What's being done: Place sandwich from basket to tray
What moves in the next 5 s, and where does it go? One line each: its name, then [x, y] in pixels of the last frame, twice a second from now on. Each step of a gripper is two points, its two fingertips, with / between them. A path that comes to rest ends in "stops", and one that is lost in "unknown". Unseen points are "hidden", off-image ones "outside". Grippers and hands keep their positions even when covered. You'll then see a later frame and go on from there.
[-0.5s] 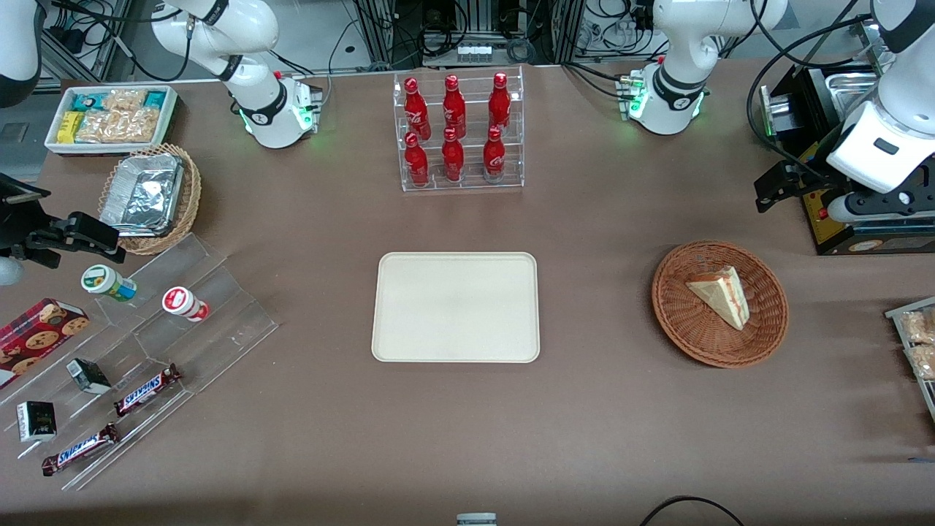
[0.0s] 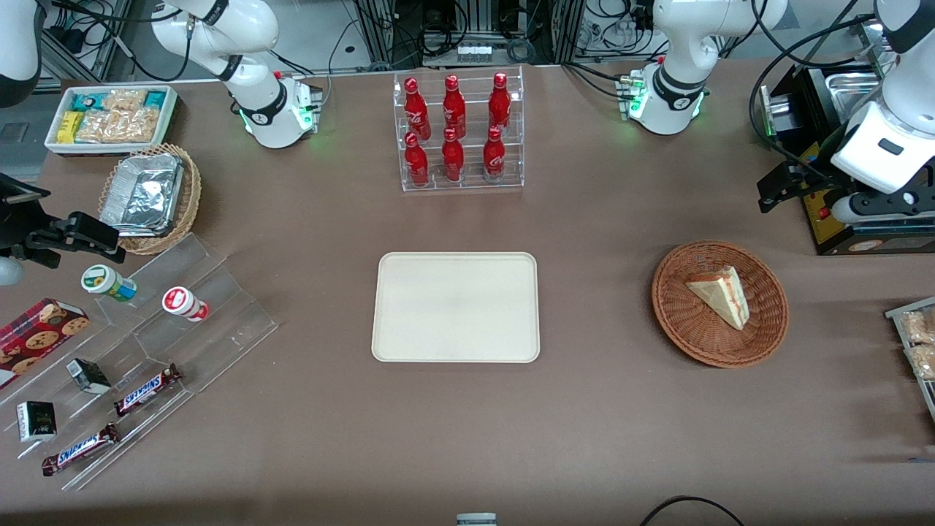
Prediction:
triangular sandwich: [722, 295] [722, 295] [722, 295] [722, 295] [722, 295] [722, 295] [722, 295] [727, 295] [716, 299] [668, 311] [592, 319]
gripper: [764, 208]/[824, 203] [771, 227]/[829, 217] [790, 260]/[838, 242] [770, 288]/[806, 263] [737, 296]/[764, 269] [726, 302]/[751, 275] [711, 302]/[734, 279] [715, 295]/[729, 281] [728, 298]/[740, 287] [673, 308]/[690, 298] [585, 304]/[605, 302]

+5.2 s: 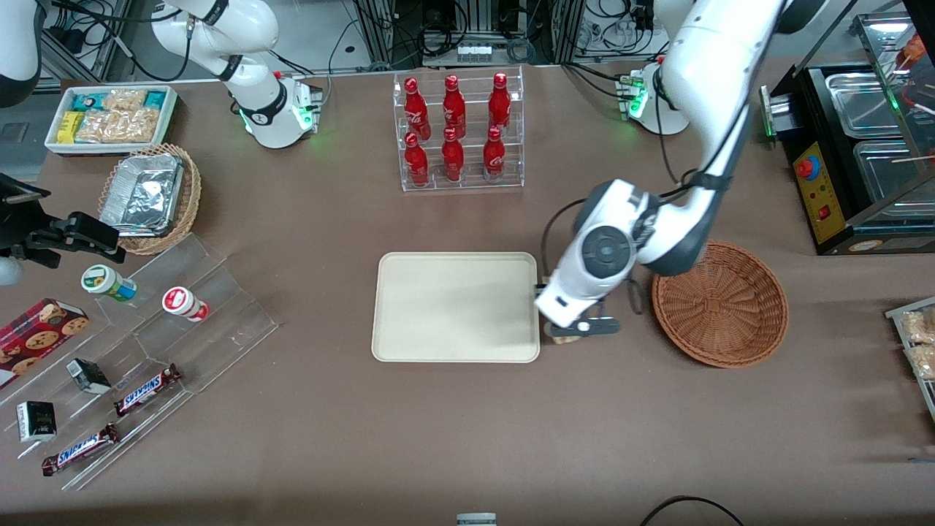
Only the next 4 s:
triangular sandwich: [562, 317] hidden hidden hidden hidden hidden [494, 307] stops
gripper: [554, 300]/[572, 299] [510, 304]/[529, 304] [483, 300]/[501, 301] [488, 299]/[506, 301] [485, 300]/[512, 302] [508, 315]/[550, 313] [623, 315]/[672, 304] [693, 265]/[742, 249] [731, 214]/[786, 204]

